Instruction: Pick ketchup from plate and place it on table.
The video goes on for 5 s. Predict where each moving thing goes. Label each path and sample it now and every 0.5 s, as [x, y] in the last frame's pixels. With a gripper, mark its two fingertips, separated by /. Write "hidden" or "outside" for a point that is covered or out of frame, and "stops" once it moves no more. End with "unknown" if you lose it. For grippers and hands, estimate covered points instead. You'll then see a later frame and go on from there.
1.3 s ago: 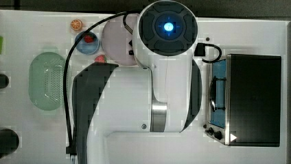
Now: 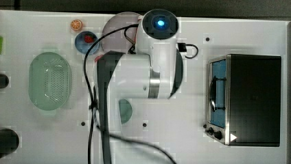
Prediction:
gripper: [157, 76]/[138, 61] [152, 67]/[132, 60] [152, 54]/[132, 50] [151, 50]/[133, 48] [151, 49]/[134, 47] [147, 44]/[134, 44] [146, 45]/[133, 45] [146, 41]/[129, 39] [163, 45]/[143, 42] [173, 82]/[156, 77] [170, 97]/[155, 92]

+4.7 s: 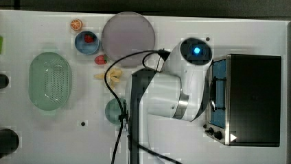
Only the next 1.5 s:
gripper: [171, 91]/[156, 87] [168, 95]/[154, 91] [166, 99]/[153, 94] [168, 95]/[148, 89]

